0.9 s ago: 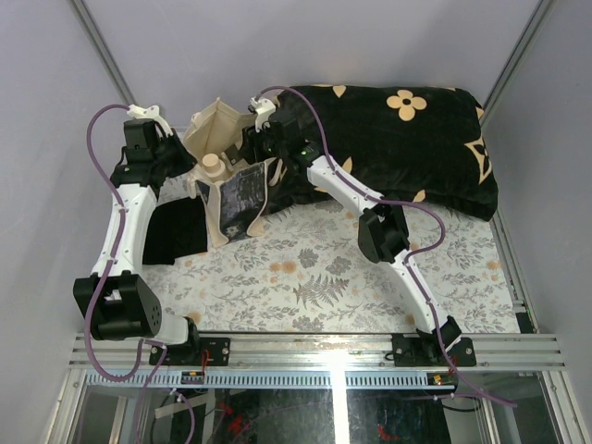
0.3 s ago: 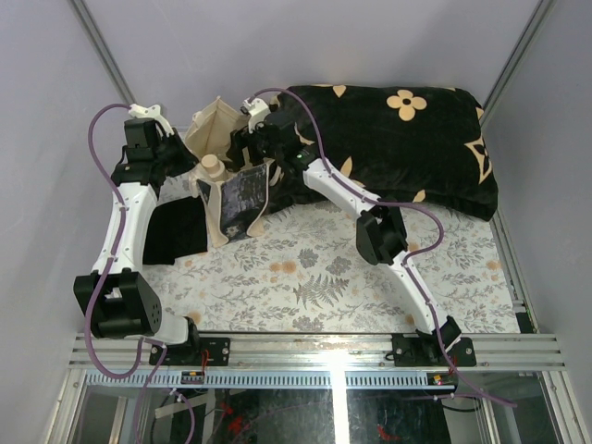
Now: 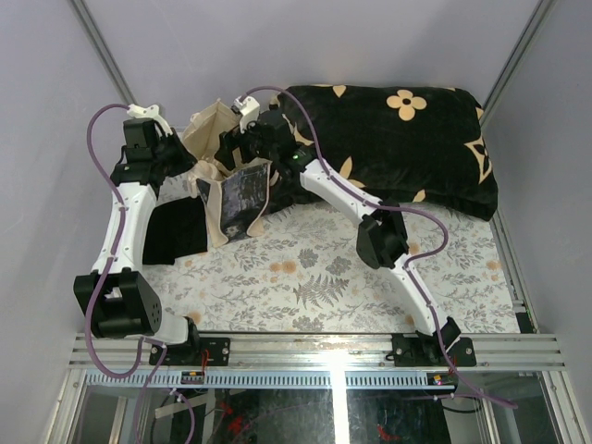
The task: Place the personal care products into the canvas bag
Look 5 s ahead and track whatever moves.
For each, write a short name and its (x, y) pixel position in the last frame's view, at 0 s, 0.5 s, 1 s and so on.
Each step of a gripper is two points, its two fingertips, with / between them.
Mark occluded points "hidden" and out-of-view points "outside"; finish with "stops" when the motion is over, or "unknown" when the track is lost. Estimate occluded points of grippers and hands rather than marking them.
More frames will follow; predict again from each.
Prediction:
canvas tote bag: (229, 172) (223, 172) (219, 171) (217, 171) (219, 171) (226, 170) (233, 168) (236, 168) (230, 172) stops
beige bottle: (207, 173) (202, 171) hidden hidden hidden (210, 168) (212, 174) hidden (220, 187) (214, 188) (213, 189)
clear bottle with dark cap: hidden hidden hidden hidden hidden hidden (227, 167) hidden (239, 178) stops
robot's left gripper: (197, 159)/(197, 159) (173, 163)/(173, 163) (157, 170)/(157, 170) (160, 168)/(160, 168) (166, 166)/(166, 166) (173, 165)/(173, 165) (208, 153)/(208, 153) (219, 145)/(219, 145) (206, 154)/(227, 148) (172, 145)/(206, 134) (145, 124)/(184, 112)
robot's right gripper: (216, 155)/(238, 139) (260, 108)/(293, 91) (285, 163)/(314, 148) (279, 134)/(308, 128) (264, 131)/(285, 133) (261, 148)/(261, 148) (247, 153)/(247, 153) (244, 156)/(244, 156) (233, 146)/(250, 137) (247, 147)/(276, 133) (333, 107)/(368, 103)

